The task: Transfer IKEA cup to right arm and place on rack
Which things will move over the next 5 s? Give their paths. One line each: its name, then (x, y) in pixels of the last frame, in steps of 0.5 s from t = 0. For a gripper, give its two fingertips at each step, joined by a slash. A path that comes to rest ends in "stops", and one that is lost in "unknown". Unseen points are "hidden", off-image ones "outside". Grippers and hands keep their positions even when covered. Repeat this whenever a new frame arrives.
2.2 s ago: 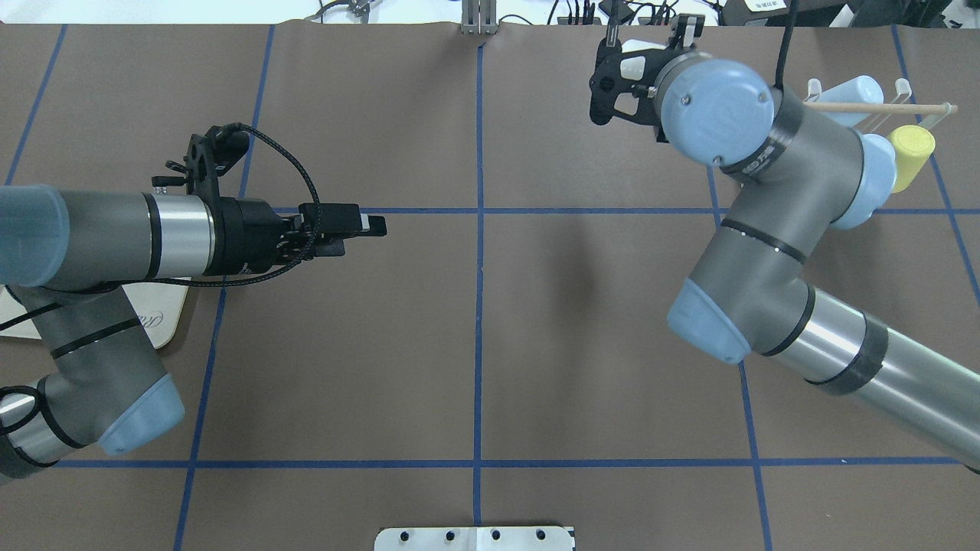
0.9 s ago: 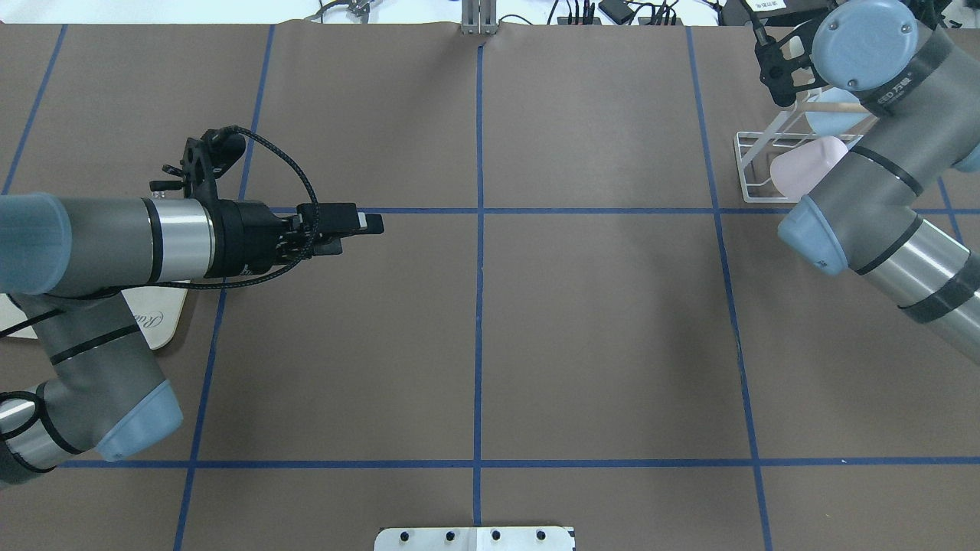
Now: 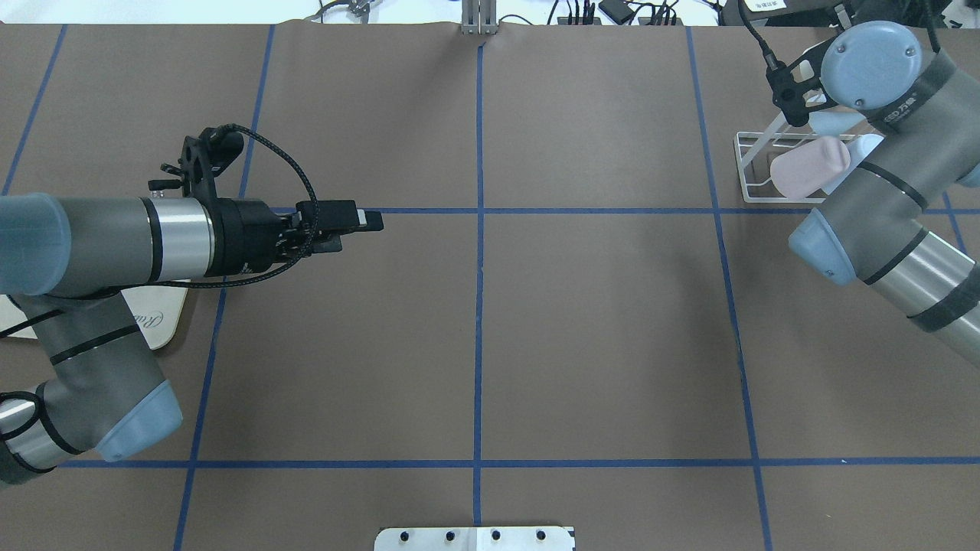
robot's left gripper: (342, 241)/(380, 222) (343, 242)/(381, 222) (343, 242)/(381, 223) (343, 241)/(381, 222) (343, 242)/(381, 223) (343, 243)/(381, 223) (341, 243)/(379, 224) (257, 241)/(297, 238) (118, 199)/(164, 210) (80, 188)/(129, 199) (85, 184)/(133, 192)
robot's right gripper: (865, 72)/(846, 32) (856, 77)/(837, 38) (841, 88)/(821, 51) (833, 96)/(810, 54) (831, 95)/(804, 43) (778, 63)/(762, 2) (693, 68)/outside (560, 121)/(613, 75) (489, 162)/(549, 129) (480, 180)/(539, 147) (478, 188)/(536, 155)

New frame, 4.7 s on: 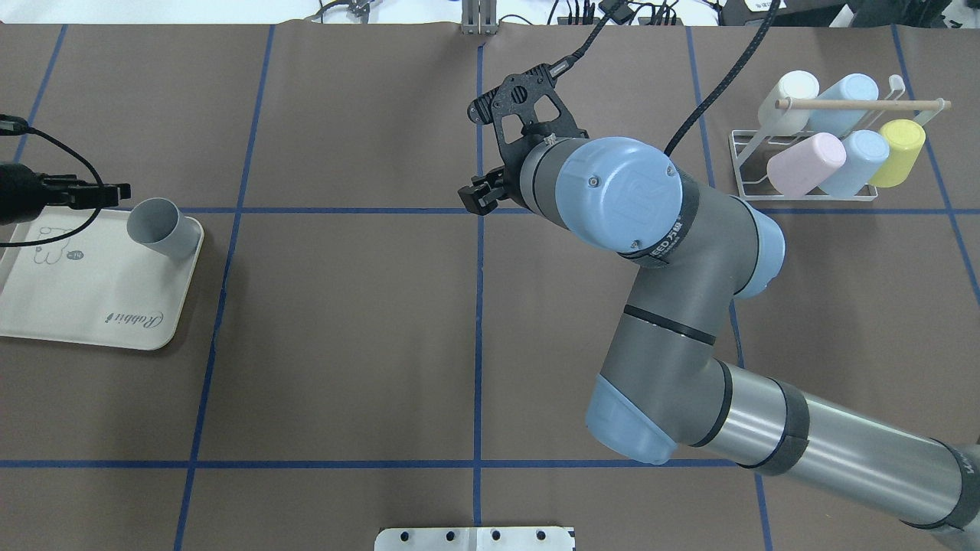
grey cup: (164, 228) (164, 228) (164, 228) (167, 223) (156, 211) (226, 188) (297, 164) (351, 157) (380, 174) (406, 191) (407, 201)
robot's left gripper: (78, 183)/(128, 192) (103, 192)/(145, 198) (132, 205)/(158, 210) (145, 211)/(146, 211) (138, 203)/(139, 203) (152, 165)/(153, 165) (251, 140)/(252, 139) (352, 169)/(353, 168) (369, 179)/(370, 178) (374, 189)/(375, 188) (378, 202)/(379, 201)
robot's right gripper: (478, 185)/(537, 152) (478, 188)/(537, 155) (478, 189)/(537, 156) (478, 190)/(536, 157) (478, 188)/(537, 154) (452, 190)/(511, 157) (442, 243)/(487, 195) (431, 257)/(472, 203) (427, 255)/(467, 198) (420, 249)/(460, 189) (420, 248)/(459, 187)

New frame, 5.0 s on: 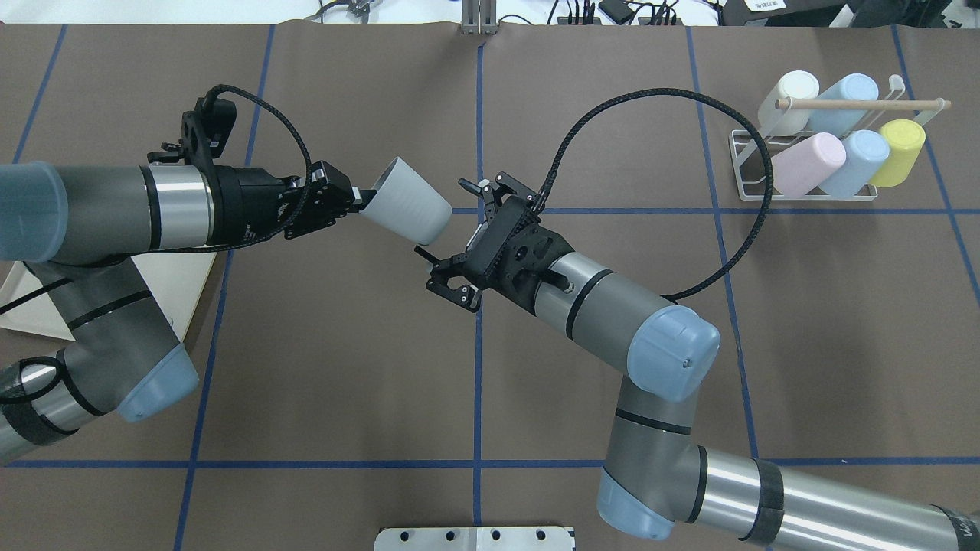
grey cup: (407, 202) (419, 211) (421, 208) (422, 205) (428, 195) (434, 182) (449, 159) (513, 115) hidden hidden hidden
robot's left gripper: (378, 202)/(379, 201) (390, 210)/(390, 209) (391, 210)/(392, 209) (392, 210)/(393, 209) (394, 210)/(395, 208) (381, 212)/(398, 197) (337, 220)/(370, 198) (285, 212)/(323, 203) (234, 183)/(285, 188) stops
robot's right gripper: (420, 248)/(459, 187) (420, 251)/(458, 189) (419, 246)/(453, 191) (420, 240)/(449, 193) (421, 237)/(449, 192) (423, 235)/(450, 191) (448, 196)/(476, 152) (532, 152)/(559, 110) (680, 94)/(697, 41) (859, 26)/outside (931, 2)/outside

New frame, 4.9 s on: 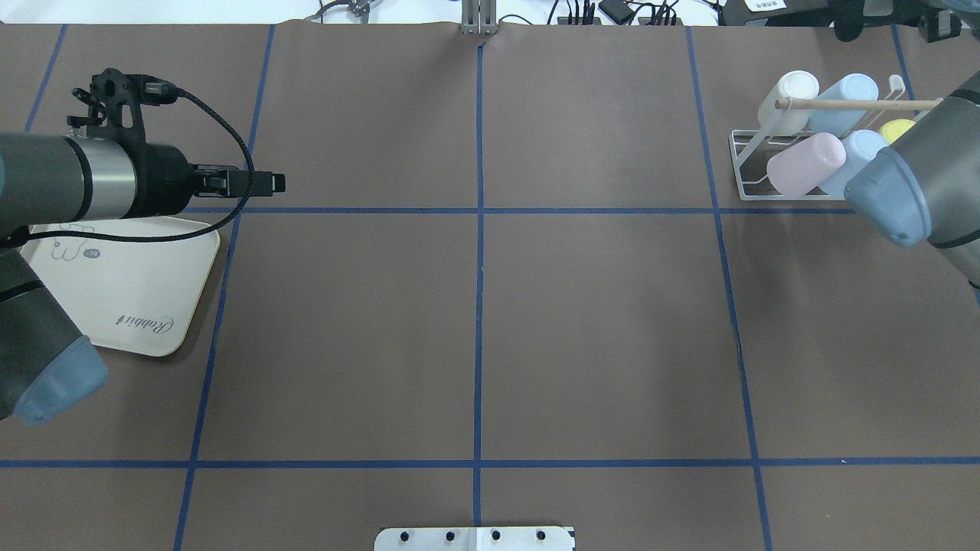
grey cup: hidden hidden hidden hidden hidden (922, 59) (914, 64) (905, 69) (898, 77) (890, 83) (886, 88)
robot's right gripper: (922, 2)/outside (924, 23)/outside (935, 38)/outside (966, 42)/(950, 2) (967, 54)/(949, 15) (956, 60)/(936, 22) (955, 64)/(935, 26) (945, 70)/(924, 34) (946, 74)/(924, 38) (935, 80)/(912, 46) (931, 82)/(907, 44)

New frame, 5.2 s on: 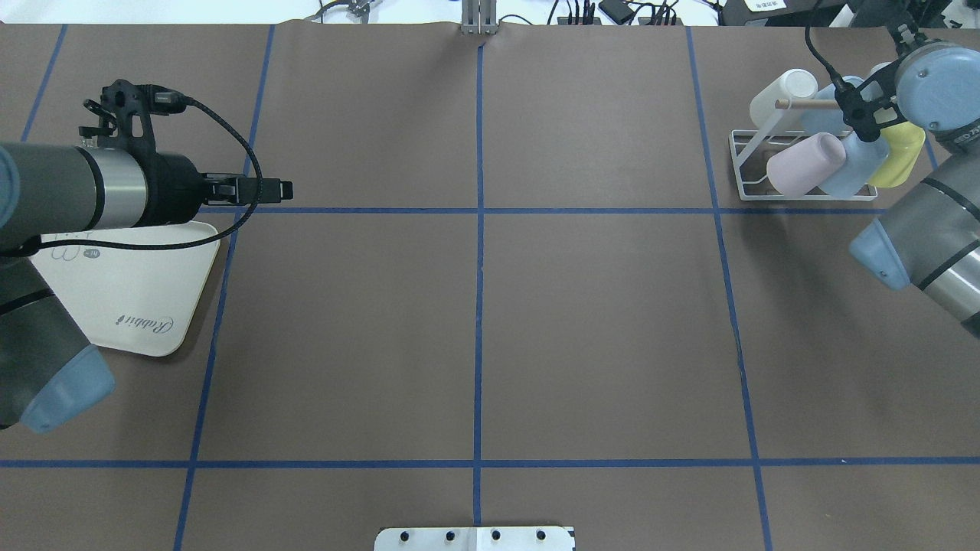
robot's left gripper: (237, 187)/(289, 191) (237, 187)/(289, 191) (237, 186)/(289, 189) (231, 185)/(284, 190) (209, 185)/(262, 193) (11, 126)/(72, 161) outside outside outside outside outside
robot's right gripper: (933, 87)/(903, 39) (927, 82)/(898, 32) (876, 94)/(875, 31) (796, 113)/(845, 60) (797, 131)/(858, 109) (920, 164)/outside outside outside outside outside outside

